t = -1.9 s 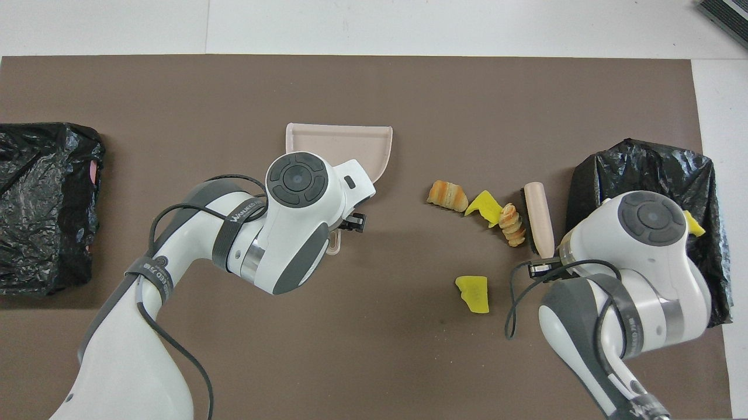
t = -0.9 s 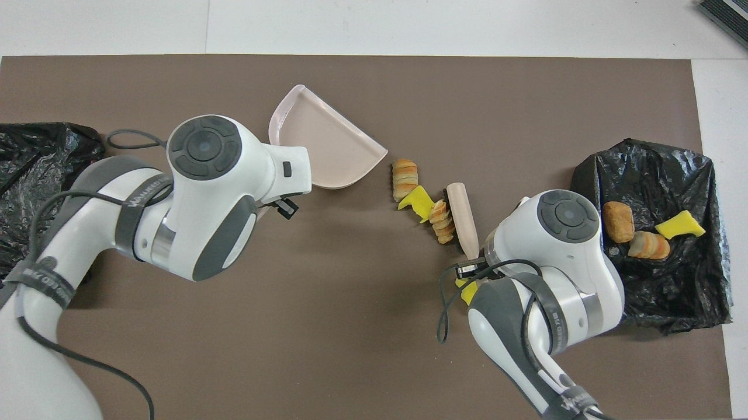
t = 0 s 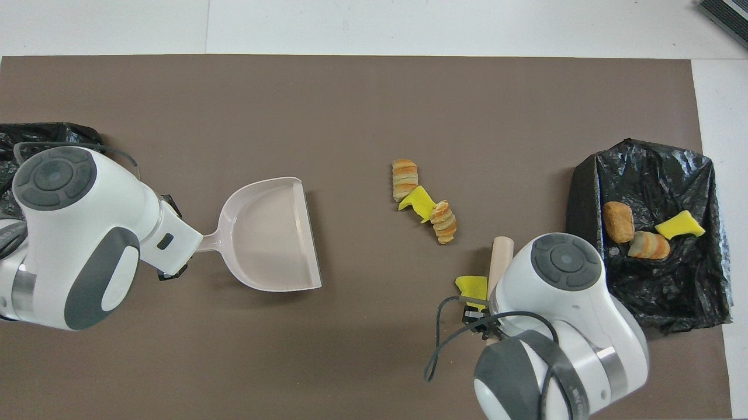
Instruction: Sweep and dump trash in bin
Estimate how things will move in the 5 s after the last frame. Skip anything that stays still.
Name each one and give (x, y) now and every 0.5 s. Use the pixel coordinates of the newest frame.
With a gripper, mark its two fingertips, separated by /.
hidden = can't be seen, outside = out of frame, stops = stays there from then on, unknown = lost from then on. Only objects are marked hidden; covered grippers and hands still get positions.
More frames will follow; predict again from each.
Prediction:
beige dustpan: (265, 236) (296, 247) (306, 248) (310, 245) (310, 239) stops
beige hand brush: (496, 302) (496, 329) (455, 287) (426, 260) (453, 225) (473, 198) (449, 196) (409, 208) (359, 234) (384, 221) (429, 196)
striped bread chunk: (404, 178) (404, 178) (399, 175) (392, 169) (389, 167) (387, 167) (380, 168) (359, 173) (338, 179) (345, 170) (352, 165)
small croissant piece: (443, 222) (443, 221) (445, 206) (437, 195) (432, 191) (431, 192) (427, 195) (396, 209) (363, 226) (366, 228) (369, 228)
notched yellow sponge piece: (417, 203) (417, 203) (426, 190) (426, 170) (424, 161) (420, 162) (409, 165) (385, 180) (354, 201) (367, 200) (385, 194)
yellow sponge piece: (472, 293) (471, 292) (437, 250) (408, 229) (399, 226) (399, 226) (399, 226) (383, 240) (364, 253) stops
robot's left gripper: (185, 254)/(183, 237) (226, 263)/(225, 248) (238, 268)/(236, 252) (245, 269)/(242, 254) stops
robot's right gripper: (499, 335)/(486, 332) (491, 365)/(479, 360) (452, 324)/(440, 320) (418, 295)/(406, 293) (469, 262)/(456, 264) (510, 213)/(499, 218) (478, 207)/(467, 212) (430, 230)/(420, 235) (364, 274)/(353, 280) (399, 258)/(388, 263) (462, 217)/(451, 222)

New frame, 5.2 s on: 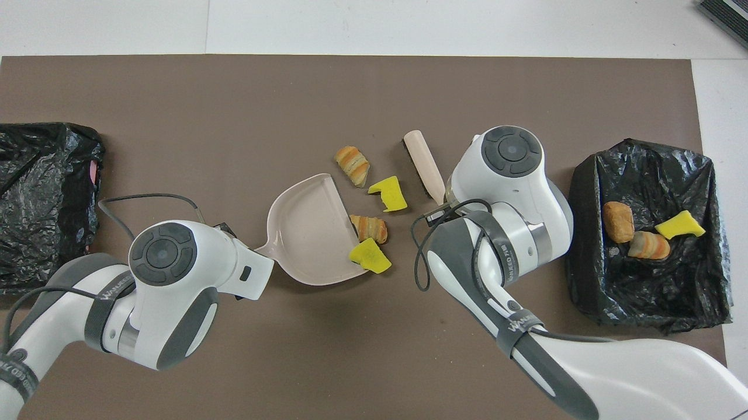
beige dustpan: (310, 236) (310, 236) (310, 236) (310, 236) (308, 234) (302, 229) (300, 228) (300, 228) (280, 210) (258, 193) (173, 173)
beige hand brush: (439, 189) (395, 216) (352, 247) (371, 239) (393, 211) (386, 191) (364, 209) (361, 234) (405, 221) (446, 209) (403, 259)
striped bread chunk: (352, 165) (341, 169) (333, 175) (336, 176) (332, 174) (324, 169) (309, 181) (292, 204) (268, 189) (243, 173) (160, 152)
small croissant piece: (369, 228) (364, 231) (296, 247) (299, 251) (300, 249) (299, 245) (299, 244) (299, 244) (280, 229) (260, 214) (178, 196)
notched yellow sponge piece: (388, 194) (367, 211) (317, 243) (322, 245) (325, 239) (322, 230) (321, 228) (323, 230) (304, 210) (283, 189) (201, 165)
yellow sponge piece: (369, 255) (364, 257) (319, 270) (335, 271) (338, 266) (338, 256) (336, 254) (335, 253) (321, 232) (306, 210) (225, 185)
robot's left gripper: (247, 268)/(241, 253) (247, 268)/(241, 253) (247, 268)/(241, 254) (247, 268)/(241, 254) (247, 268)/(241, 254) (249, 270)/(240, 257) (249, 270)/(240, 257) (251, 270)/(242, 258) (247, 265)/(238, 252) (208, 247)/(196, 236) (127, 237)/(114, 226)
robot's right gripper: (455, 215)/(444, 219) (411, 238)/(401, 244) (363, 281)/(352, 287) (393, 272)/(382, 277) (430, 236)/(419, 241) (410, 205)/(400, 210) (381, 225)/(371, 231) (383, 255)/(373, 262) (436, 219)/(425, 225) (462, 240)/(449, 243) (416, 300)/(402, 301)

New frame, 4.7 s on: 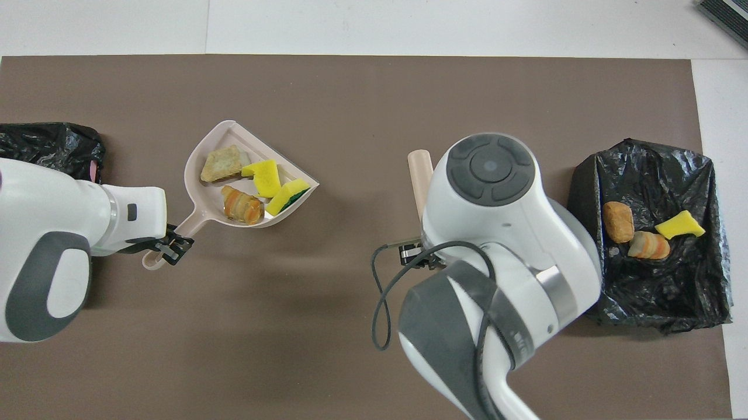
beige dustpan: (238, 184) (133, 167) (57, 195) (5, 223) (2, 240) hidden hidden hidden (16, 200) (53, 169) (136, 158)
beige hand brush: (431, 228) (385, 278) (357, 300) (337, 318) (333, 327) stops
striped bread chunk: (222, 163) (123, 146) hidden hidden hidden (5, 165) (4, 153) (2, 154) (2, 154) hidden hidden
small croissant piece: (242, 204) (140, 191) hidden hidden hidden (4, 223) (9, 220) (13, 220) (13, 220) (13, 220) hidden
notched yellow sponge piece: (264, 176) (164, 159) hidden hidden hidden (26, 220) (37, 218) stops
yellow sponge piece: (286, 196) (186, 179) (77, 204) (5, 220) hidden hidden (10, 256) (15, 265) stops
robot's left gripper: (187, 242)/(175, 231) (69, 234)/(55, 223) outside outside outside outside outside outside outside outside (103, 228)/(81, 220)
robot's right gripper: (447, 261)/(432, 263) (394, 314)/(380, 315) (356, 339)/(342, 340) (346, 356)/(333, 357) (341, 358)/(329, 359) (351, 358)/(312, 360) (382, 324)/(330, 329) (470, 264)/(413, 282) (553, 216)/(501, 243) (596, 198)/(539, 224) (641, 191)/(582, 211)

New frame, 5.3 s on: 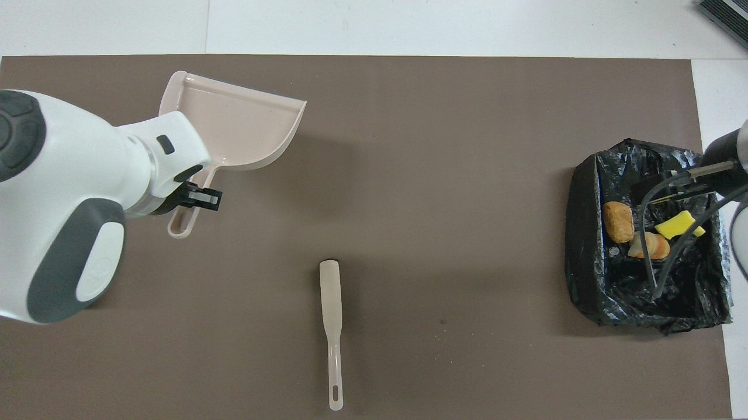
beige dustpan: (227, 131) (320, 132) (350, 157) (345, 169) stops
robot's left gripper: (205, 198)/(185, 194) (318, 193)/(301, 192) (349, 210)/(333, 209) (349, 220)/(334, 220) (344, 207)/(300, 210) (270, 179)/(223, 184) (199, 184)/(145, 186) (132, 191)/(67, 190) (67, 219)/outside (64, 202)/outside (59, 199)/outside
robot's right gripper: (698, 188)/(635, 199) (717, 189)/(653, 194) (737, 201)/(669, 203) (727, 213)/(663, 212) stops

